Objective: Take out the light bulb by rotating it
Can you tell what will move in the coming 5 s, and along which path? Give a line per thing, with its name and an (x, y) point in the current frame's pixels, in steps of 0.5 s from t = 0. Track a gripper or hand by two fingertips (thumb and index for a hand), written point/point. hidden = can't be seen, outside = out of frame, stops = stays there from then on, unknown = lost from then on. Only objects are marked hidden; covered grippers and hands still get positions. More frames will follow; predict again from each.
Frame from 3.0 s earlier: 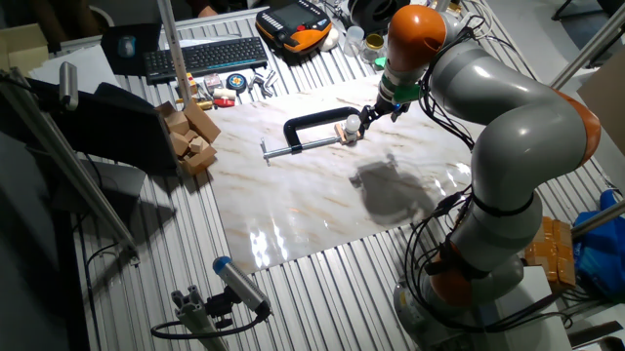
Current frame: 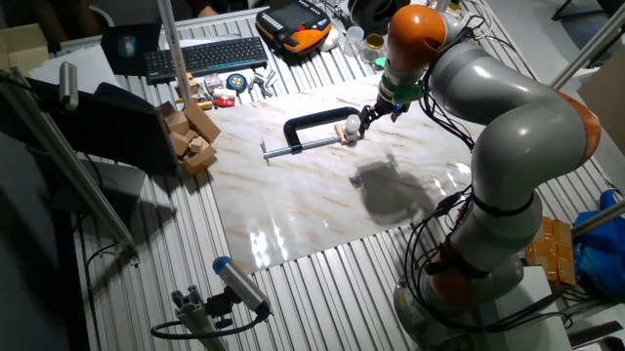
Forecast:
human hand: (200, 16)/(215, 15) (200, 16)/(215, 15) (200, 16)/(215, 15) (200, 16)/(215, 15) (206, 15)/(213, 15) (217, 13)/(210, 16) stops
gripper: (366, 127)/(390, 121) (366, 127)/(390, 121) (371, 127)/(385, 123) (375, 127)/(380, 125) (377, 126)/(377, 126) (376, 129)/(376, 129) (374, 129)/(374, 129) (368, 121)/(368, 121) (364, 116)/(364, 116) stops

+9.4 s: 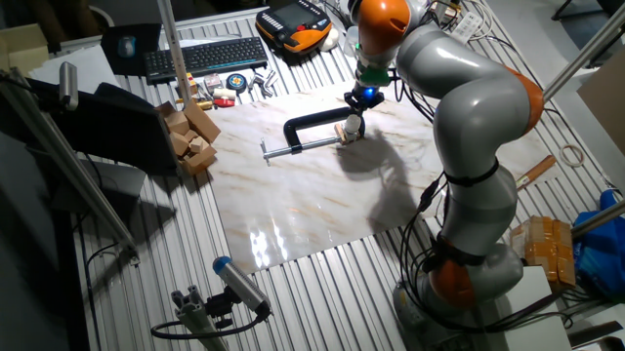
gripper: (358, 115)/(358, 115) (358, 114)/(358, 114) (358, 114)/(358, 114) (358, 114)/(358, 114) (355, 112)/(360, 116) (352, 109)/(362, 118) (350, 104)/(364, 121) (352, 102)/(363, 122) (354, 101)/(361, 123) stops

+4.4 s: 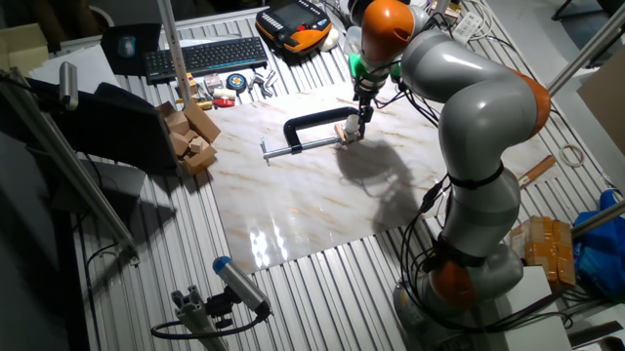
gripper: (355, 101)/(360, 123) (358, 102)/(358, 124) (360, 104)/(356, 124) (362, 105)/(353, 123) (362, 106)/(353, 124) (362, 109)/(353, 127) (360, 112)/(351, 130) stops

